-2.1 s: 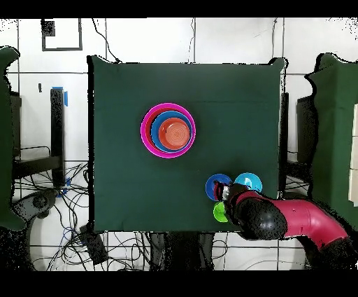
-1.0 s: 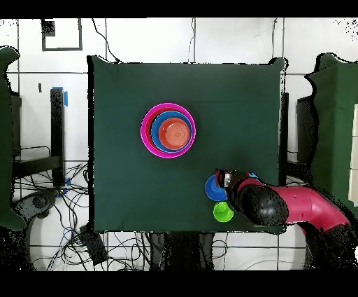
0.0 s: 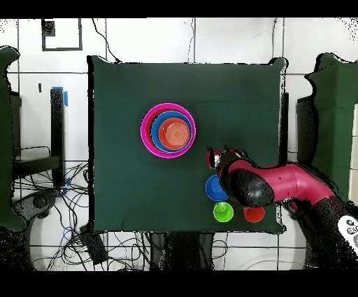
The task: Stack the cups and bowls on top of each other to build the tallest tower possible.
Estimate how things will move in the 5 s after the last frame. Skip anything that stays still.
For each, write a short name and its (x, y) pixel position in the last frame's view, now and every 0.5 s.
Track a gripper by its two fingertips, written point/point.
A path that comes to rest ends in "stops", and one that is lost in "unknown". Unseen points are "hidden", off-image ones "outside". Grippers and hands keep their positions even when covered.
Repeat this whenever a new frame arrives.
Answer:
gripper: (212, 147)/(223, 146) (207, 144)/(218, 144) (215, 150)/(226, 150) (229, 168)/(241, 169) (231, 178)/(242, 179) (223, 175)/(233, 175) (228, 170)/(240, 169) (237, 165)/(250, 163) (240, 165)/(252, 162) (238, 168)/(250, 166) (231, 167)/(242, 165)

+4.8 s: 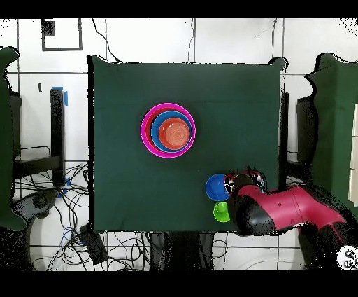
gripper: (234, 169)/(246, 167) (226, 163)/(238, 160) (223, 156)/(234, 153) (217, 153)/(229, 151) (223, 151)/(234, 149) (220, 156)/(230, 155) (218, 157)/(228, 156) (217, 159)/(227, 159) (217, 161)/(227, 160) (219, 161)/(229, 161) (221, 157)/(231, 157)

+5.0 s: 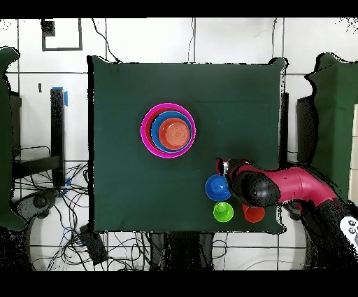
gripper: (221, 157)/(231, 157) (221, 156)/(232, 156) (221, 156)/(232, 156) (222, 156)/(232, 156) (222, 160)/(233, 159) (222, 167)/(232, 167) (223, 172)/(234, 172) (231, 173)/(242, 172) (239, 172)/(251, 172) (238, 177)/(250, 176) (241, 182)/(252, 180)

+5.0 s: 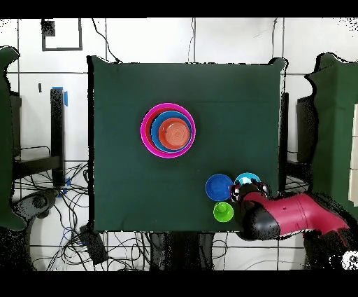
gripper: (240, 181)/(252, 180) (242, 187)/(253, 185) (238, 191)/(250, 190) (234, 194)/(245, 193) (230, 196)/(241, 195) (230, 195)/(241, 195) (231, 195)/(242, 195) (232, 195)/(243, 195) (233, 195)/(244, 196) (230, 197)/(241, 197) (221, 199)/(232, 199)

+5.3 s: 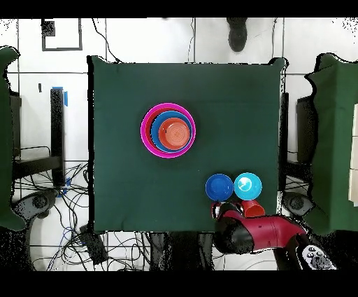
dark blue cup: (219, 187) (219, 187) (219, 187) (219, 187) (219, 187) (219, 187) (220, 189) (219, 191) (218, 194) stops
gripper: (219, 200)/(230, 200) (222, 202)/(233, 202) (228, 201)/(238, 202) (223, 199)/(233, 200) (223, 199)/(233, 200) (223, 199)/(233, 200) (221, 198)/(231, 199) (218, 198)/(228, 199) (217, 199)/(227, 199) (219, 201)/(229, 201) (220, 201)/(229, 201)

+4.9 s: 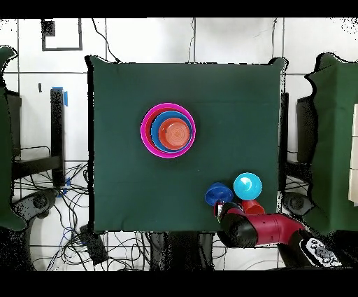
gripper: (220, 201)/(229, 201) (220, 201)/(229, 201) (220, 200)/(230, 201) (221, 201)/(230, 201) (221, 201)/(231, 201) (221, 200)/(231, 201) (222, 199)/(232, 200) (222, 197)/(232, 198) (224, 197)/(234, 198) (226, 196)/(236, 198) (227, 194)/(237, 196)

